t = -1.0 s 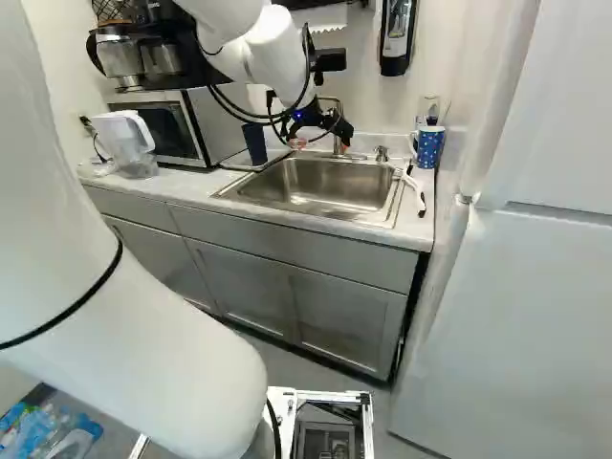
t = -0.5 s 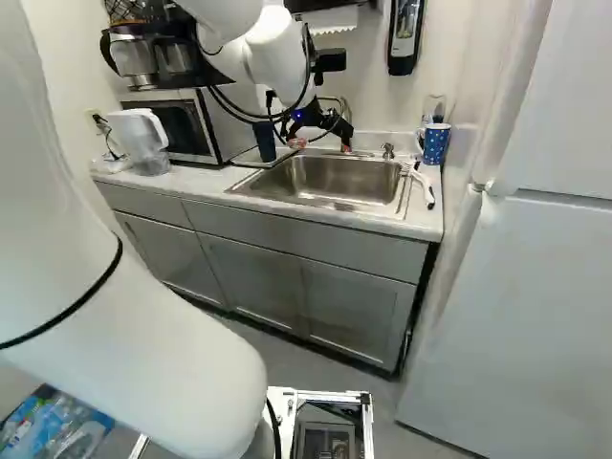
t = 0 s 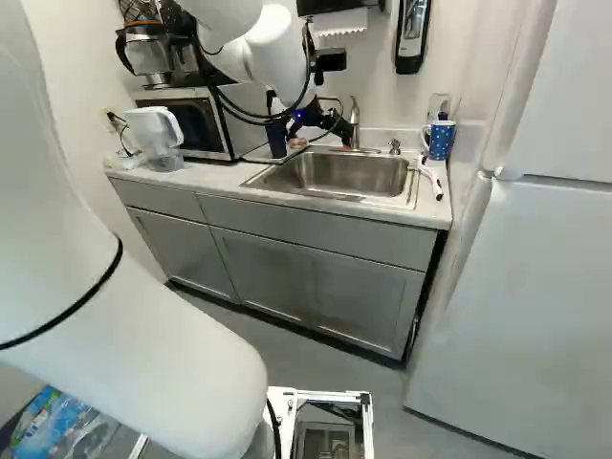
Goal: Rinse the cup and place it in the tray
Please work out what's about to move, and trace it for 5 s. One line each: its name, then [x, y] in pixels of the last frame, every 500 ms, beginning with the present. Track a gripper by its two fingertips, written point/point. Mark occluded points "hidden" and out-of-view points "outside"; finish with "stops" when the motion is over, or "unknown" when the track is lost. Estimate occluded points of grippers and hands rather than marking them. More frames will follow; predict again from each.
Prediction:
black robot gripper: [292, 140]/[348, 145] [292, 140]/[348, 145] [292, 140]/[348, 145] [292, 140]/[348, 145] [292, 140]/[348, 145] [291, 140]/[348, 146] [289, 145]/[346, 150] [286, 152]/[343, 158] [277, 165]/[335, 170] [267, 180]/[326, 184] [258, 194]/[318, 197]

